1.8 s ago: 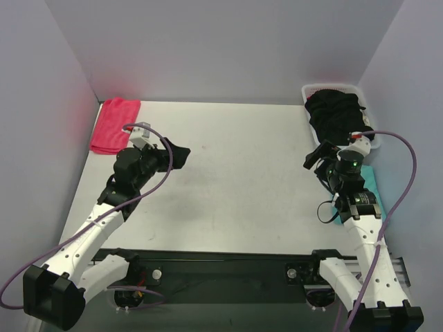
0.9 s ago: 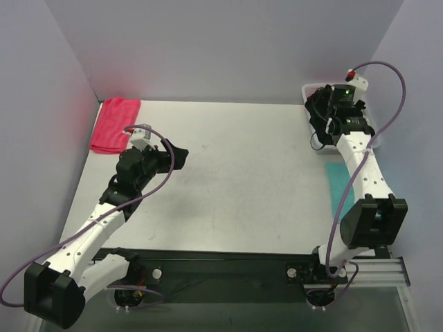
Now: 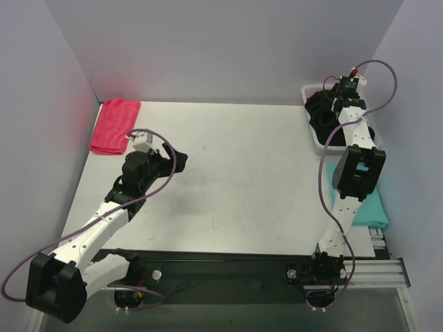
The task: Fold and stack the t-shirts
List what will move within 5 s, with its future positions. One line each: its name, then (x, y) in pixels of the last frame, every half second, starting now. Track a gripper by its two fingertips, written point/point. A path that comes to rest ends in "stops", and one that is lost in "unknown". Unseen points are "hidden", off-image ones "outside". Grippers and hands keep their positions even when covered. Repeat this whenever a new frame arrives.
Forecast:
black t-shirt: (336, 116) (328, 114) (306, 115) (275, 137) (256, 181) (250, 196) stops
left gripper: (188, 156)/(181, 172) (188, 155)/(181, 171) (186, 155)/(180, 171) (182, 155)/(177, 172) (182, 162)/(177, 178) (189, 172)/(191, 193) (197, 172)/(202, 195) (201, 173)/(204, 190) (200, 174)/(203, 188) (202, 175)/(205, 183) (206, 175)/(208, 179)
right gripper: (332, 102)/(336, 104) (320, 91)/(323, 91) (303, 77)/(306, 76) (296, 85)/(299, 84) (285, 142)/(289, 140) (273, 171)/(279, 167) (274, 173)/(283, 168) (275, 175)/(283, 170) (276, 176)/(284, 171) (276, 175)/(282, 172) (277, 175)/(280, 172)

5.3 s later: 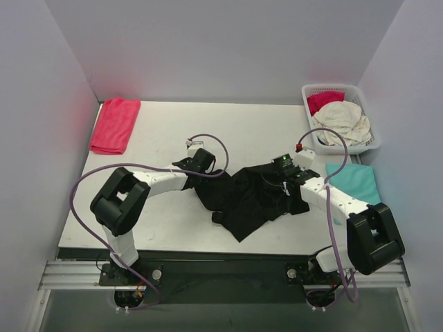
black t-shirt: (250, 196) (225, 188) (218, 167) (198, 177) (177, 190) (168, 194) (168, 195) (168, 195) (176, 188) (187, 178) (199, 168)
left gripper: (208, 173)/(209, 176) (176, 152)/(178, 155) (139, 126)/(142, 129) (128, 125)/(131, 127) (120, 125)/(123, 127) (113, 133)/(116, 135) (111, 136)/(115, 138) (109, 137)/(113, 139) (100, 131)/(104, 133) (88, 122)/(92, 124) (76, 112)/(80, 115)
right gripper: (277, 175)/(280, 173) (280, 164)/(283, 162) (301, 150)/(304, 148) (282, 171)/(291, 169) (260, 195)/(275, 193) (234, 203)/(246, 206) (224, 207)/(232, 214) (223, 209)/(227, 213) (248, 196)/(251, 197) (286, 176)/(289, 176) (323, 156)/(326, 154)

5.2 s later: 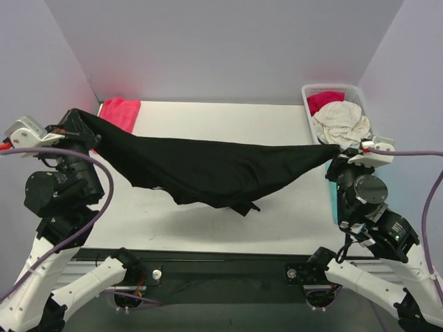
black t-shirt: (203, 165) (213, 137) (198, 138) (194, 171) (201, 180) (206, 176) stops
left gripper: (72, 109)/(75, 111) (103, 74)/(106, 76) (68, 72)/(71, 74) (110, 70)/(113, 72) (153, 90)/(156, 92) (157, 85)/(178, 81) (165, 108)/(190, 101) (182, 171)/(198, 167) (195, 215)/(206, 207) (204, 239)/(214, 226) (209, 239)/(218, 227)
right gripper: (336, 149)/(339, 146) (328, 131)/(331, 128) (334, 145)/(337, 142) (318, 159)/(320, 156) (295, 176)/(298, 173) (285, 184)/(288, 181) (284, 183)/(286, 180) (281, 183)/(283, 180) stops

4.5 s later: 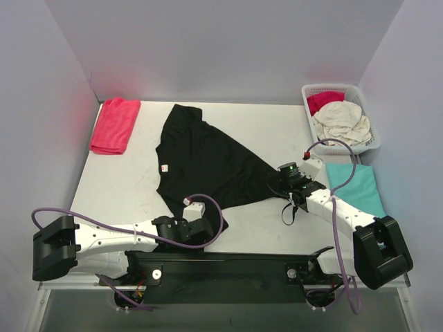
black t-shirt: (206, 173) (206, 173) (206, 173) (206, 173) (204, 171) (200, 174) (201, 175) (197, 162) (196, 156) (193, 154) (192, 162)
left gripper: (204, 239)/(214, 225) (208, 239)/(218, 227) (214, 236)/(220, 228) (219, 231)/(221, 228) (189, 218)/(191, 215) (171, 195)/(174, 192) (171, 142)/(174, 142) (182, 104)/(186, 105) (176, 103)/(180, 104) (161, 107)/(165, 108) (147, 114)/(150, 115)
right gripper: (279, 185)/(282, 182) (279, 185)/(282, 183) (279, 186)/(282, 184) (279, 188)/(282, 185) (277, 197)/(279, 194) (262, 215)/(264, 212) (247, 231)/(249, 223) (217, 245)/(219, 234) (192, 227)/(198, 217) (178, 209)/(185, 200) (206, 209)/(209, 205)

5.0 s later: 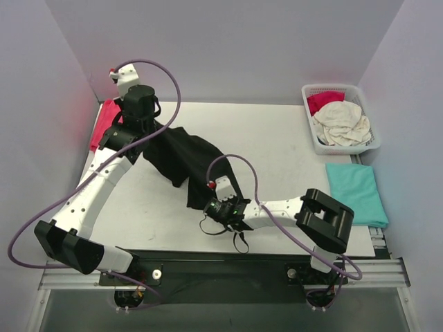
black t-shirt: (192, 162) (196, 169) (196, 169) (197, 169) (197, 169) (197, 169) (197, 170) (198, 161) (198, 151) (204, 150) (213, 135)
left gripper: (147, 114)/(150, 115) (152, 124)/(155, 125) (155, 126)/(158, 126) (158, 127)/(162, 127) (161, 127)/(164, 128) (161, 127)/(164, 128) (159, 127)/(162, 128) (126, 111)/(129, 113) (92, 94)/(95, 96) (114, 74)/(118, 76) (133, 50)/(136, 52)
right gripper: (206, 209)/(210, 205) (223, 208)/(228, 202) (212, 209)/(218, 202) (201, 210)/(208, 202) (194, 212)/(201, 203) (195, 211)/(199, 207) (198, 214)/(201, 211) (240, 183)/(243, 180) (284, 150)/(287, 147) (296, 125)/(299, 122) (309, 101)/(312, 98)

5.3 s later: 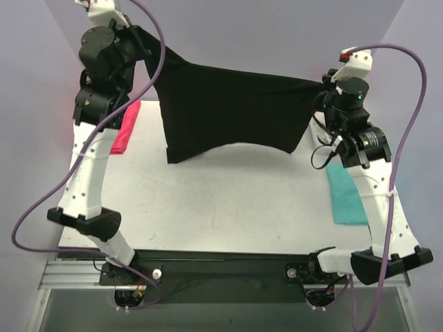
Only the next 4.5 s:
black t-shirt: (225, 102) (204, 114) (207, 154) (225, 118) (242, 103) (241, 165) (235, 186) (233, 189) stops
left gripper: (135, 26)/(138, 28) (63, 58)/(66, 60) (104, 43)/(107, 46) (142, 31)/(145, 33) (153, 78)/(157, 81) (187, 190)/(189, 193) (197, 223)/(199, 227) (197, 204)/(202, 212) (195, 173)/(203, 186) (199, 152)/(208, 161)
right gripper: (322, 86)/(325, 83) (345, 116)/(348, 113) (330, 104)/(332, 101) (320, 86)/(322, 83) (321, 121)/(323, 118) (303, 199)/(306, 197) (304, 215)/(308, 213) (300, 198)/(307, 198) (293, 174)/(305, 175) (280, 176)/(294, 182)

